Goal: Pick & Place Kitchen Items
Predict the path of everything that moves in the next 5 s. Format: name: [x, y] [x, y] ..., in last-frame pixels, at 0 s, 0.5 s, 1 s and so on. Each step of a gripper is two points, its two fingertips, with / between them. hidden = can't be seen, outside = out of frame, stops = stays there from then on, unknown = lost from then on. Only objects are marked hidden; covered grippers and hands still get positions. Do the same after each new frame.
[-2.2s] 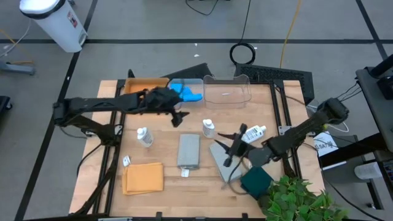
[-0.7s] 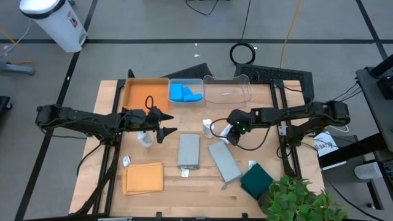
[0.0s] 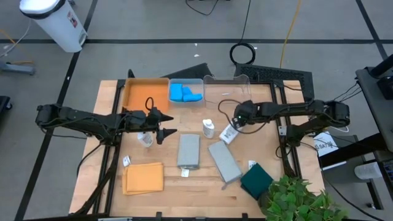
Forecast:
white labelled bottle: [232, 131] [231, 131] [231, 133] [232, 134] [231, 134] [229, 134] [227, 135] [224, 137] [224, 138] [221, 140] [217, 143]
robot's right gripper: [240, 118]/[248, 116] [237, 117]/[245, 116] [232, 117]/[238, 115] [239, 121]/[240, 116] [245, 126]/[245, 121] [242, 127]/[242, 123] [239, 123]/[240, 118] [235, 127]/[235, 119] [235, 133]/[234, 126] [234, 134]/[233, 131] [232, 138]/[231, 135]

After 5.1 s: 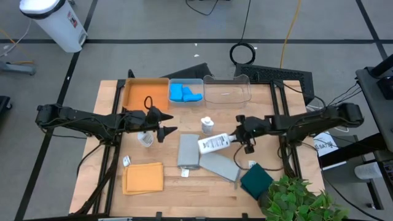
white labelled bottle: [216, 143] [206, 141] [200, 137] [199, 137] [198, 136] [191, 125] [193, 126] [195, 124] [197, 119] [200, 113] [202, 113]
robot's left gripper: [174, 117]/[178, 128] [176, 125]/[179, 131] [187, 132]/[188, 140] [192, 136]/[192, 144] [192, 136]/[192, 139] [184, 125]/[184, 130] [185, 128]/[185, 133] [187, 125]/[186, 131] [198, 119]/[198, 125] [192, 113]/[192, 119] [194, 113]/[193, 119]
robot's right gripper: [230, 138]/[229, 135] [220, 134]/[221, 131] [215, 132]/[216, 129] [215, 131]/[216, 128] [215, 134]/[216, 130] [217, 133]/[221, 127] [204, 135]/[205, 127] [207, 130]/[208, 118] [203, 126]/[204, 114] [207, 118]/[208, 110] [203, 112]/[204, 104]

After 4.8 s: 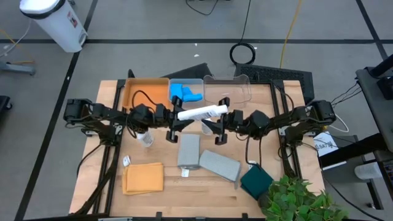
white labelled bottle: [201, 114] [202, 112] [200, 126] [205, 141] [203, 148] [201, 150] [201, 150] [200, 150] [200, 150] [200, 149] [192, 139]
robot's left gripper: [194, 114]/[193, 120] [195, 112]/[195, 118] [200, 127]/[198, 139] [197, 133]/[195, 144] [194, 137]/[193, 150] [193, 135]/[192, 149] [199, 138]/[197, 152] [201, 138]/[200, 151] [202, 143]/[201, 150] [204, 143]/[203, 148] [192, 129]/[192, 134]
robot's right gripper: [205, 116]/[206, 107] [202, 111]/[203, 107] [198, 127]/[198, 124] [204, 144]/[204, 141] [198, 152]/[198, 149] [198, 152]/[197, 149] [197, 151]/[197, 149] [197, 151]/[197, 149] [197, 151]/[197, 149] [198, 151]/[197, 149] [193, 149]/[193, 141]

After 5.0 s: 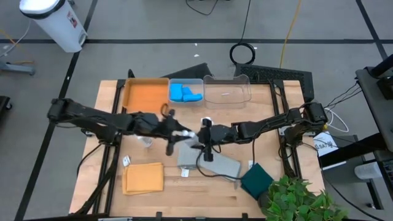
white labelled bottle: [192, 139] [176, 123] [156, 98] [144, 87] stops
robot's left gripper: [192, 129]/[192, 134] [170, 113]/[171, 118] [148, 88]/[151, 92] [140, 75]/[144, 77] [135, 71]/[139, 72] [137, 71]/[141, 72] [138, 76]/[143, 77] [136, 74]/[142, 75] [134, 70]/[143, 73] [148, 90]/[153, 98] [158, 101]/[160, 112]
robot's right gripper: [193, 149]/[193, 141] [189, 143]/[190, 132] [189, 146]/[190, 135] [188, 145]/[190, 134] [188, 145]/[190, 134] [188, 145]/[190, 134] [188, 145]/[190, 134] [188, 145]/[189, 134] [203, 143]/[205, 132] [216, 141]/[220, 131] [216, 137]/[219, 128]

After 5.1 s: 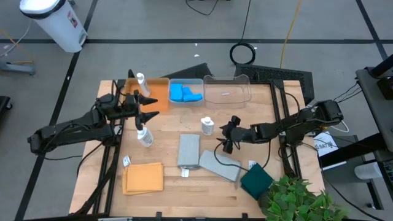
white labelled bottle: [208, 126] [208, 126] [206, 126] [204, 126] [201, 130] [198, 133] [195, 135] [196, 135] [195, 135] [182, 121] [153, 96]
robot's left gripper: [158, 100]/[159, 112] [158, 101]/[159, 112] [158, 101]/[159, 112] [158, 102]/[159, 113] [161, 105]/[162, 115] [175, 116]/[174, 128] [192, 125]/[191, 138] [197, 125]/[196, 138] [196, 129]/[196, 134] [186, 116]/[186, 121] [146, 85]/[150, 88]
robot's right gripper: [215, 136]/[218, 127] [213, 136]/[215, 128] [205, 136]/[207, 127] [202, 131]/[204, 126] [203, 129]/[203, 126] [195, 139]/[196, 137] [195, 140]/[196, 137] [196, 140]/[196, 137] [196, 140]/[196, 137] [194, 139]/[196, 131] [193, 142]/[196, 130]

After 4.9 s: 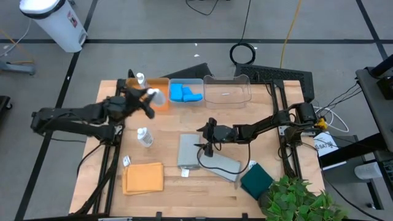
white labelled bottle: [157, 97] [139, 91] [130, 92] stops
robot's left gripper: [153, 89]/[157, 92] [130, 79]/[134, 80] [124, 81]/[129, 81] [123, 85]/[129, 85] [123, 85]/[129, 85] [125, 84]/[135, 84] [123, 82]/[133, 83] [133, 84]/[140, 86] [147, 96]/[149, 101] [150, 110]/[146, 118] [154, 120]/[150, 130]

